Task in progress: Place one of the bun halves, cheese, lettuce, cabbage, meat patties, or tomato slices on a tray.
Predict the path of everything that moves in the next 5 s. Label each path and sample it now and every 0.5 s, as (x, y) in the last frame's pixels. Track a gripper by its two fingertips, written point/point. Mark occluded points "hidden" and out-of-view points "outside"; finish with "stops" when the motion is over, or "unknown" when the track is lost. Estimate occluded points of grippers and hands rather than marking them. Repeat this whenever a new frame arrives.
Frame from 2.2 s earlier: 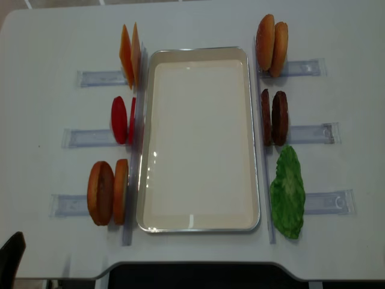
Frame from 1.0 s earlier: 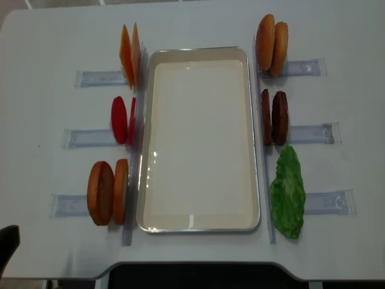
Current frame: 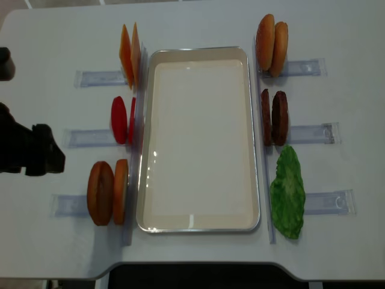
flat bun half with pale cut face: (121, 192) (121, 192) (121, 192) (121, 192) (121, 192) (120, 194) (118, 196) (115, 198) (109, 191) (129, 169) (167, 159)
black robot gripper: (63, 167)/(35, 173) (105, 178)/(70, 177) (131, 182)/(94, 182) (142, 188)/(103, 187) (139, 187)/(102, 185) (134, 190)/(103, 187) (127, 195)/(105, 193) (119, 200)/(104, 198) (112, 192)/(96, 190) (129, 169)/(114, 169) (165, 160)/(152, 161)

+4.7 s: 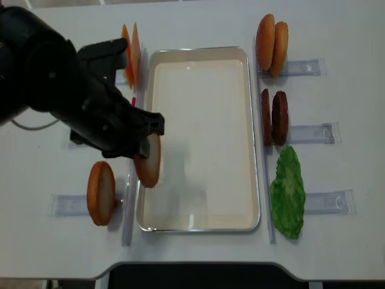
flat bun half with pale cut face: (147, 157) (182, 162) (196, 164) (197, 167) (193, 169) (188, 173) (186, 176) stops
black robot gripper: (146, 157)/(132, 158) (180, 162)/(167, 164) (195, 165)/(182, 167) (195, 167)/(182, 170) (198, 170)/(177, 176) (192, 178)/(164, 183) (192, 169)/(164, 174) (178, 169)/(147, 168) (145, 149)/(110, 146) (91, 118)/(54, 118) (32, 115)/(3, 120)

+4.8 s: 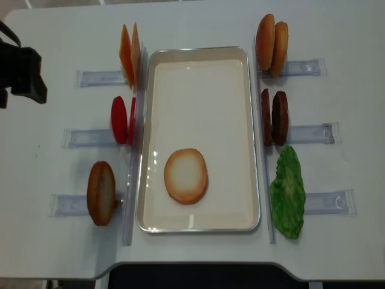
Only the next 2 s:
black robot gripper: (44, 103)/(5, 108) (7, 141)/(0, 146) outside outside (30, 237)/(26, 236)

